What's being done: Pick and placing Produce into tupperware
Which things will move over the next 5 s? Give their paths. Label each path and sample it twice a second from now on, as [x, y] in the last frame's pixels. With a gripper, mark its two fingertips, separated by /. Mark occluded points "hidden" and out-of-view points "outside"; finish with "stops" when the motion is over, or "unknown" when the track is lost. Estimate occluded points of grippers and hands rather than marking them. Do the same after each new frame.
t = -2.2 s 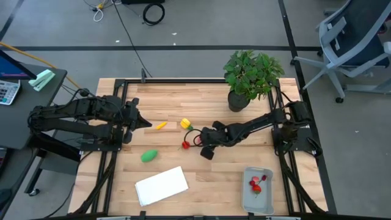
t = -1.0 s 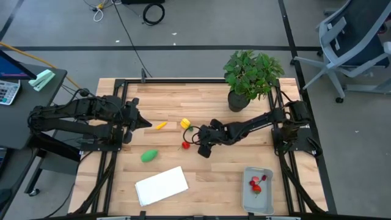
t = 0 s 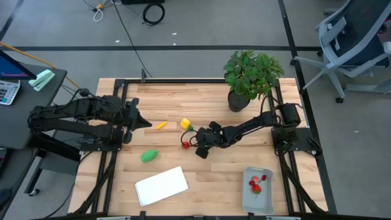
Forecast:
robot's left gripper: [152, 125]/[152, 126] [152, 125]/[152, 126] [152, 125]/[152, 126] [152, 125]/[152, 126] [152, 125]/[152, 126] [152, 125]/[152, 126] [152, 125]/[152, 126] [152, 125]/[152, 126] [155, 127]/[155, 128] [168, 127]/[167, 131] [175, 131]/[175, 138]
robot's right gripper: [199, 143]/[202, 137] [205, 145]/[208, 140] [205, 146]/[208, 141] [206, 144]/[207, 143] [227, 155]/[228, 154] [245, 183]/[246, 181] [242, 182]/[245, 178] [221, 162]/[224, 158] [207, 141]/[210, 137] [205, 138]/[209, 131] [205, 132]/[209, 124]

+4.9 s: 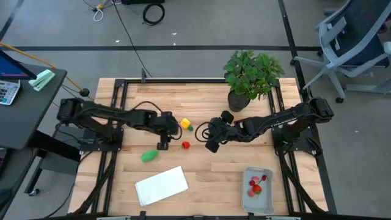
green toy gourd: [149, 156] [149, 156] [149, 156] [149, 156] [149, 156] [149, 156] [149, 156] [149, 156] [156, 153] [191, 148] [220, 151]
robot's left gripper: [175, 131]/[174, 138] [168, 139]/[170, 146] [153, 148]/[156, 155] [147, 150]/[150, 158] [147, 150]/[150, 159] [147, 150]/[150, 160] [146, 151]/[150, 160] [148, 152]/[151, 160] [157, 150]/[159, 158] [195, 149]/[196, 157] [223, 138]/[224, 147]
robot's right gripper: [205, 133]/[209, 125] [205, 127]/[209, 119] [206, 126]/[210, 118] [206, 126]/[210, 118] [206, 126]/[210, 119] [206, 126]/[210, 119] [206, 126]/[210, 119] [206, 126]/[210, 119] [210, 116]/[215, 109] [231, 99]/[236, 93] [237, 102]/[241, 95]

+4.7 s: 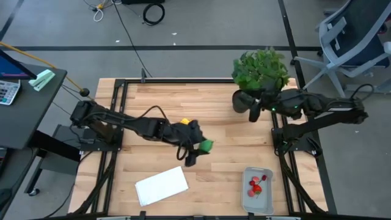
small pink fruit: [251, 193] [251, 193] [251, 193] [251, 193] [251, 193] [251, 193] [249, 193] [247, 193] [245, 194] [244, 195] [236, 192]
green toy gourd: [205, 146] [229, 154] [244, 171] [249, 181] [250, 183] [251, 185] [251, 185] [248, 184] [249, 185] [250, 185] [246, 187]
gray tupperware container: [258, 191] [258, 191] [258, 191] [258, 191] [258, 191] [257, 191] [255, 190] [254, 190] [253, 190] [252, 191] [248, 192]
red toy strawberry: [257, 189] [257, 189] [257, 189] [257, 189] [257, 189] [257, 189] [256, 189] [254, 189] [255, 192] [256, 197] [245, 202]
red cherry: [252, 183] [252, 183] hidden hidden hidden hidden hidden hidden hidden hidden [246, 174]
robot's left gripper: [209, 143]/[209, 153] [235, 145]/[234, 156] [251, 170]/[248, 181] [258, 178]/[254, 188] [256, 180]/[252, 190] [258, 180]/[253, 191] [257, 182]/[252, 193] [255, 181]/[250, 192] [255, 180]/[250, 190] [250, 177]/[245, 187] [248, 173]/[243, 183]
robot's right gripper: [238, 96]/[242, 90] [237, 126]/[238, 119] [237, 124]/[239, 117] [237, 124]/[238, 116] [235, 119]/[238, 112] stops

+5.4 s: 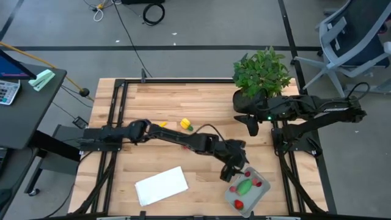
small pink fruit: [233, 189] [233, 189] [233, 189] [233, 189] hidden hidden hidden hidden [218, 166] [213, 155] [213, 155]
green toy gourd: [244, 187] [244, 187] [244, 187] [244, 187] [244, 187] [244, 187] [244, 186] [239, 177] [227, 159] [221, 148] [221, 148]
gray tupperware container: [247, 192] [247, 192] [247, 192] [247, 192] [247, 192] [247, 191] [247, 191] [240, 180] [229, 160] [222, 149] [222, 149]
red toy strawberry: [239, 205] [240, 205] [240, 205] [240, 205] [240, 204] [240, 204] [241, 204] [243, 194] [231, 175] [224, 164] [224, 164]
dark red cherry: [259, 184] [259, 184] [259, 184] [259, 184] hidden hidden hidden hidden [235, 150] [232, 139] [232, 139]
pink fruit piece: [255, 182] [255, 182] [255, 182] [255, 182] hidden hidden hidden hidden hidden [227, 139] hidden
red cherry: [247, 174] [247, 174] [247, 174] [247, 174] hidden hidden hidden hidden hidden hidden [217, 136]
robot's left gripper: [249, 164]/[245, 174] [234, 116]/[233, 129] [193, 89]/[194, 100] [184, 88]/[185, 98] [181, 84]/[181, 93] [180, 81]/[181, 90] [180, 82]/[181, 89] [180, 82]/[181, 89] [178, 79]/[180, 85] [168, 80]/[170, 86] [162, 77]/[164, 85]
robot's right gripper: [234, 117]/[236, 111] [235, 125]/[236, 119] [230, 136]/[231, 130] [240, 154]/[241, 153] [249, 178]/[249, 178] [244, 184]/[244, 184] [240, 180]/[240, 180] [230, 169]/[230, 169] [217, 148]/[217, 147] [213, 138]/[213, 137] [218, 135]/[218, 132]

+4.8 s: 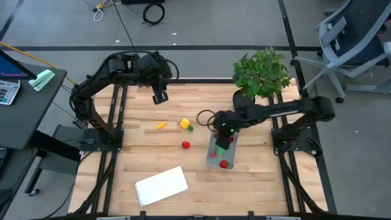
robot's right gripper: [217, 136]/[218, 135] [210, 135]/[210, 127] [191, 128]/[193, 120] [185, 123]/[188, 115] [185, 126]/[188, 118] [185, 126]/[188, 118] [184, 128]/[186, 120] [184, 126]/[186, 119] [209, 141]/[212, 133] [226, 148]/[230, 141] [222, 145]/[226, 136]

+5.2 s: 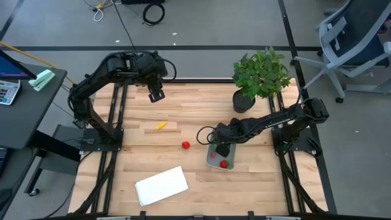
yellow baby corn: [161, 125] [161, 125] hidden hidden [161, 125] [161, 125] [161, 125] [161, 125] hidden hidden [194, 123]
robot's left gripper: [158, 75]/[161, 83] [158, 78]/[163, 84] [157, 107]/[159, 114] [150, 117]/[153, 122] [156, 123]/[159, 127] [158, 124]/[160, 129] [158, 124]/[161, 129] [158, 124]/[161, 129] [158, 126]/[161, 130] [162, 126]/[162, 126] [197, 126]/[197, 126]
robot's right gripper: [220, 143]/[225, 135] [208, 136]/[212, 127] [211, 133]/[215, 124] [212, 134]/[216, 124] [211, 133]/[215, 124] [211, 133]/[215, 124] [211, 133]/[215, 124] [211, 133]/[216, 124] [211, 133]/[216, 124] [210, 129]/[214, 119] [226, 96]/[235, 88]

